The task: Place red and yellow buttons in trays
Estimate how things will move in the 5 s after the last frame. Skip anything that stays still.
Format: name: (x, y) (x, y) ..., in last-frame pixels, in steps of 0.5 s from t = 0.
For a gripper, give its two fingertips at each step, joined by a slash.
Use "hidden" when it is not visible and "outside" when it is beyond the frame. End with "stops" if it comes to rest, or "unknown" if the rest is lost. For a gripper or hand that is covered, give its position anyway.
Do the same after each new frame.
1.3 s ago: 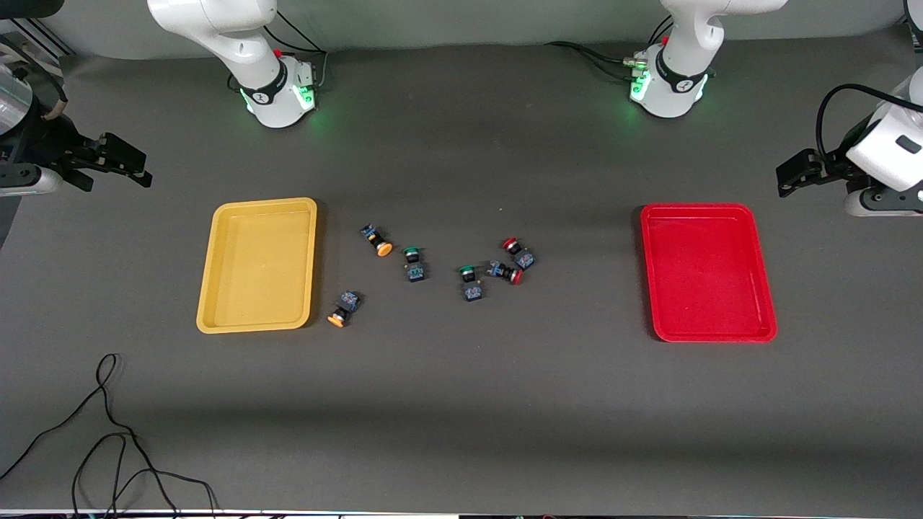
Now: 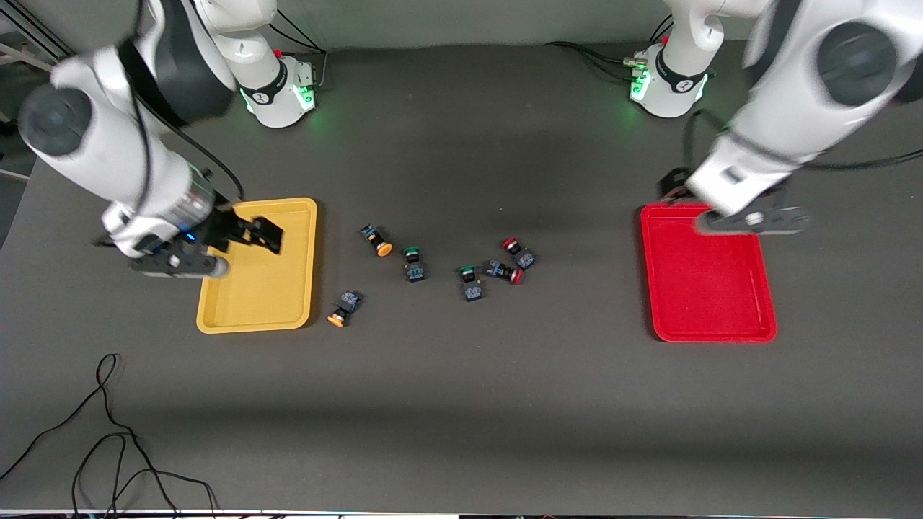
yellow push button: (343, 308) (343, 308) (343, 308) (342, 308) (321, 307) (246, 290) (252, 290) (259, 293) stops
red push button: (503, 271) (503, 271) (503, 271) (503, 271) hidden hidden hidden (704, 228) (694, 231) (679, 241) hidden
robot's left gripper: (671, 203)/(728, 201) (548, 263)/(590, 248) (501, 278)/(531, 256) (499, 283)/(518, 264) (495, 286)/(509, 271) (495, 286)/(506, 276) (526, 268)/(540, 258) (661, 243)/(681, 238) (692, 245)/(709, 243) (675, 243)/(697, 240) (671, 240)/(716, 233)
robot's right gripper: (230, 249)/(277, 250) (311, 282)/(350, 294) (329, 287)/(362, 301) (332, 302)/(353, 311) (324, 305)/(340, 313) (232, 281)/(250, 286) (247, 288)/(263, 290) (236, 289)/(268, 294) (301, 256)/(341, 256) (339, 235)/(377, 228) (355, 235)/(390, 227)

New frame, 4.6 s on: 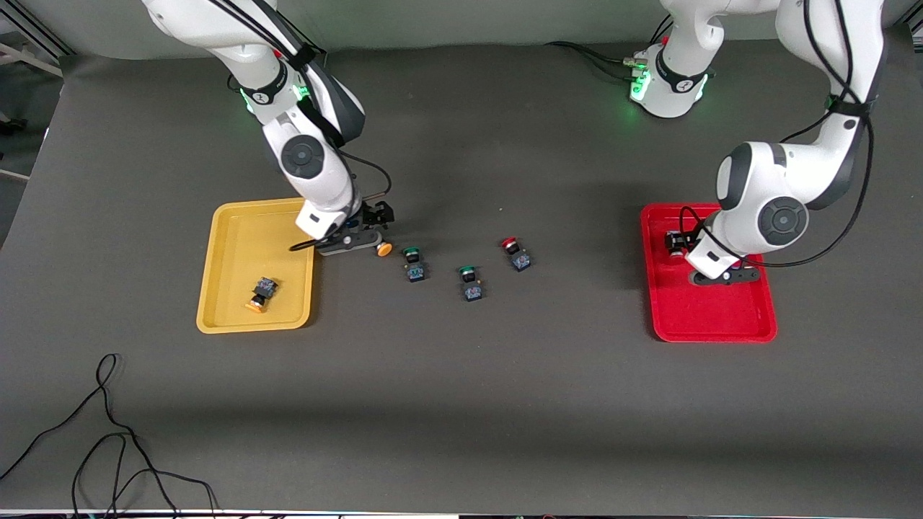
yellow push button: (376, 239) (376, 239) (375, 242) (362, 247) (303, 247) (256, 246) (250, 249) (255, 251) stops
red push button: (516, 254) (516, 254) (516, 254) hidden hidden hidden (725, 259) (727, 272) (727, 283) stops
robot's left gripper: (674, 243)/(703, 240) (651, 241)/(696, 231) (522, 259)/(555, 239) (501, 265)/(528, 249) (510, 261)/(524, 254) (619, 242)/(639, 235) (747, 266)/(767, 265) (742, 283)/(761, 284) (722, 280)/(743, 280) (739, 250)/(785, 251) (785, 215)/(847, 219)
robot's right gripper: (347, 234)/(383, 227) (355, 235)/(390, 227) (361, 237)/(383, 233) (362, 241)/(375, 240) (304, 238)/(318, 237) (240, 235)/(253, 234) (249, 242)/(263, 242) (219, 252)/(255, 251) (155, 239)/(199, 234) (74, 203)/(125, 198) (57, 190)/(112, 184)

